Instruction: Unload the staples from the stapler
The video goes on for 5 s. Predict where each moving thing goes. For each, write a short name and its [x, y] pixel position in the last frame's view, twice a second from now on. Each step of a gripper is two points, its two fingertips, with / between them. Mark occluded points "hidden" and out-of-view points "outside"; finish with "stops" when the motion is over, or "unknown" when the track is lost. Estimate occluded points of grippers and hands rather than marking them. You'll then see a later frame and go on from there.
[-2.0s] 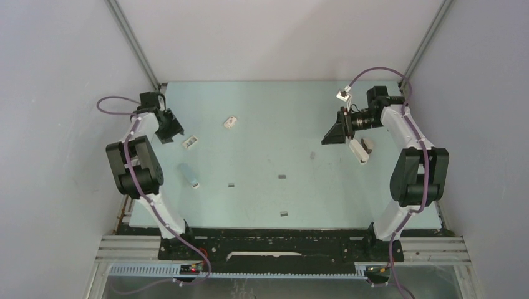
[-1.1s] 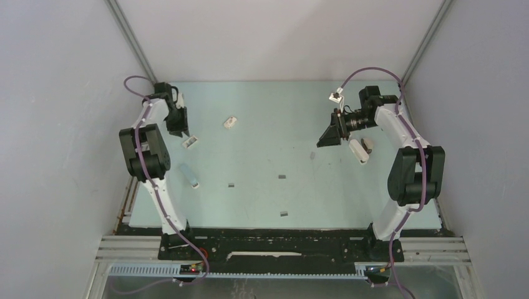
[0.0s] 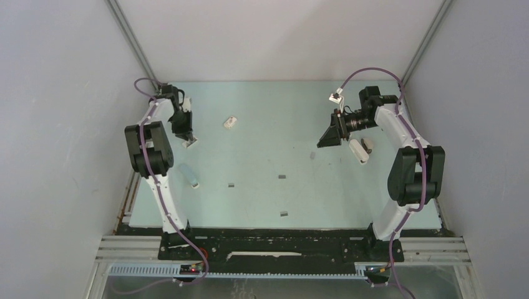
small white staple tray: [190, 142] [190, 142] [190, 142] [192, 141] [196, 143] [218, 151] [249, 158] [261, 168] stops
robot's left gripper: [189, 139]/[192, 139] [186, 131]/[189, 131] [188, 139]/[191, 139] [189, 139]/[191, 139] [192, 140]/[192, 140] [215, 146]/[215, 146] [252, 154]/[252, 154] [262, 163]/[262, 164] [252, 141]/[254, 143] [193, 121]/[220, 123] [202, 156]/[223, 151]
robot's right gripper: [318, 145]/[320, 141] [318, 145]/[320, 141] [318, 145]/[320, 141] [318, 145]/[320, 141] [318, 145]/[320, 141] [318, 146]/[320, 141] [318, 145]/[320, 140] [317, 146]/[319, 141] [313, 153]/[314, 142] [286, 168]/[287, 152] [273, 184]/[274, 170]

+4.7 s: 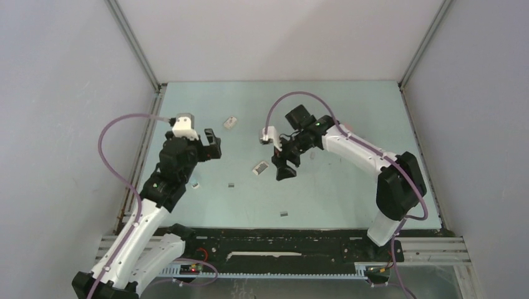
grey staple strip: hidden hidden hidden [282, 177] [282, 177] [282, 177] [282, 177] [282, 177] [283, 176] [272, 173] [263, 169]
robot's left gripper: [194, 140]/[219, 139] [206, 157]/[225, 149] [207, 157]/[225, 148] [204, 157]/[222, 147] stops
robot's right gripper: [277, 179]/[277, 164] [274, 183]/[275, 171] [270, 178]/[272, 169] [279, 180]/[280, 170] [280, 180]/[281, 172] [280, 179]/[281, 173] [280, 178]/[281, 173] [280, 176]/[281, 174] [281, 176]/[281, 175] [270, 172]/[270, 171] [257, 164]/[258, 163]

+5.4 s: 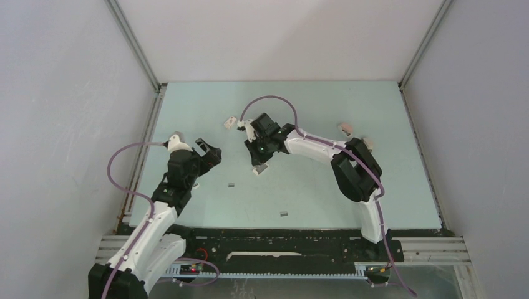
robot's left gripper: [201, 161]/[218, 150] [201, 162]/[218, 150] [201, 162]/[218, 150] [201, 162]/[218, 150] [201, 162]/[218, 150] [201, 162]/[218, 150] [200, 162]/[218, 150] [200, 161]/[217, 150] [204, 161]/[221, 152] [222, 164]/[233, 162] [224, 179]/[237, 183]
robot's right gripper: [254, 164]/[255, 163] [256, 163]/[257, 162] [257, 163]/[257, 162] [257, 163]/[258, 162] [257, 164]/[258, 163] [259, 166]/[259, 165] [259, 167]/[260, 166] [257, 168]/[261, 165] [254, 163]/[259, 158] [276, 162]/[279, 152] [289, 162]/[291, 153]

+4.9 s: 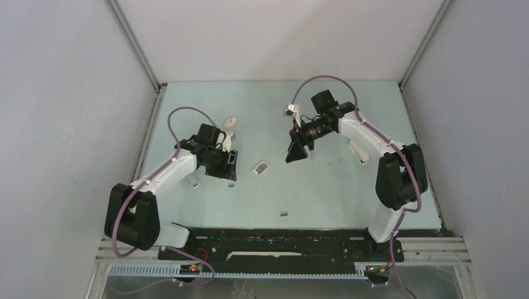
robot's left gripper: [223, 177]/[236, 179] [218, 170]/[231, 176] [206, 147]/[226, 141] [237, 163]/[243, 158] [247, 169]/[257, 162] [251, 175]/[257, 171] [251, 176]/[254, 174] [250, 174]/[255, 172] stops
robot's right gripper: [287, 160]/[289, 151] [299, 153]/[307, 148] [310, 148]/[319, 148] [309, 149]/[318, 150] [309, 149]/[317, 149] [309, 149]/[317, 149] [308, 149]/[317, 149] [308, 149]/[316, 149] [308, 150]/[316, 150] stops

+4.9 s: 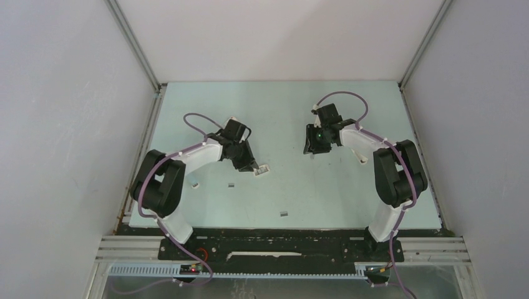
small white staple tray: [261, 170] [261, 170] [261, 170] [261, 170] [262, 169] [262, 168] [261, 165] [253, 164] [246, 162] [245, 163] [254, 167]
grey staple strip: [262, 170] [262, 170] [262, 170] [262, 170] [263, 169] [262, 169] [261, 166] [253, 164] [247, 163] [246, 163] [254, 167]
robot's left gripper: [254, 170]/[258, 168] [250, 175]/[254, 173] [251, 173]/[255, 171] [252, 172]/[255, 171] [252, 173]/[255, 171] [253, 173]/[254, 173] [254, 169]/[254, 169] [245, 161]/[245, 161] [237, 158]/[237, 158] [235, 159]/[235, 159] [246, 165]/[246, 165]

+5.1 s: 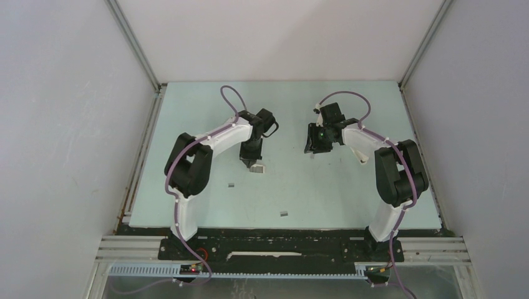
grey staple strip: [312, 155] [312, 155] [312, 155] [312, 155] [312, 155] [312, 155] [312, 155] [312, 156] [310, 158] [303, 167] [296, 176]
robot's left gripper: [249, 166]/[249, 166] [252, 169]/[253, 169] [247, 164]/[253, 164] [227, 157]/[243, 157] [218, 152]/[240, 149] [231, 149]/[252, 149] [231, 148]/[252, 147] [232, 149]/[252, 148] [232, 150]/[252, 148] [235, 151]/[254, 150] [240, 151]/[259, 151]
robot's right gripper: [306, 151]/[314, 152] [306, 151]/[314, 152] [306, 152]/[314, 152] [308, 152]/[317, 152] [310, 151]/[319, 150] [322, 140]/[328, 139] [318, 145]/[321, 144] [312, 146]/[315, 146] [311, 155]/[312, 155] [300, 172]/[301, 171] [286, 179]/[289, 178]

